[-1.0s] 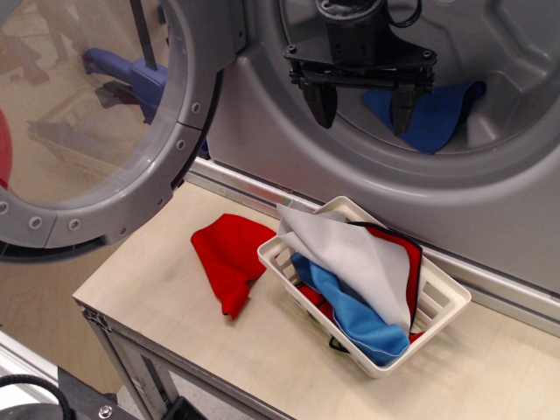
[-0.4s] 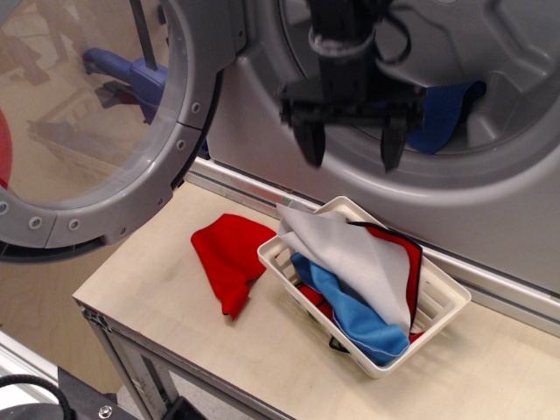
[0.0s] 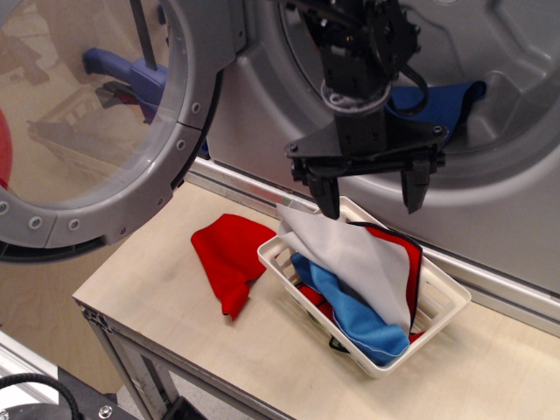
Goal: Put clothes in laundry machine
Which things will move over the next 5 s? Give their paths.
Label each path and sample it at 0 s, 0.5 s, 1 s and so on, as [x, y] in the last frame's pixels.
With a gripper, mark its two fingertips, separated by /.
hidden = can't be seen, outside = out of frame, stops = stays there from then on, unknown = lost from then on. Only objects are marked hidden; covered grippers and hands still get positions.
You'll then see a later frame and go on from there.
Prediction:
light gray cloth: [357, 260] [357, 260] [357, 260] [354, 268] [352, 276] [388, 224] [446, 140] [452, 115] [451, 95] [450, 98] [445, 117]
dark blue cloth: [426, 112] [426, 112] [426, 112] [426, 112] [426, 112] [426, 112] [426, 112] [412, 105] [409, 101] [407, 105] [401, 116]
black gripper: [333, 219]/[413, 213] [341, 243]/[419, 236] [324, 259]/[396, 256] [331, 270]/[378, 267] [338, 280]/[360, 277] [381, 212]/[403, 210] [429, 123]/[452, 121] [434, 102]/[455, 100] [449, 87]/[471, 86] [432, 100]/[475, 96] [391, 127]/[466, 123]

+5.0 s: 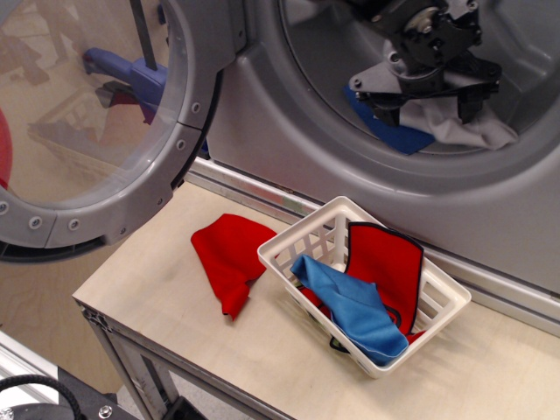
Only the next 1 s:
black gripper: [391, 127]/[466, 123] [375, 137]/[459, 130] [343, 145]/[435, 140]

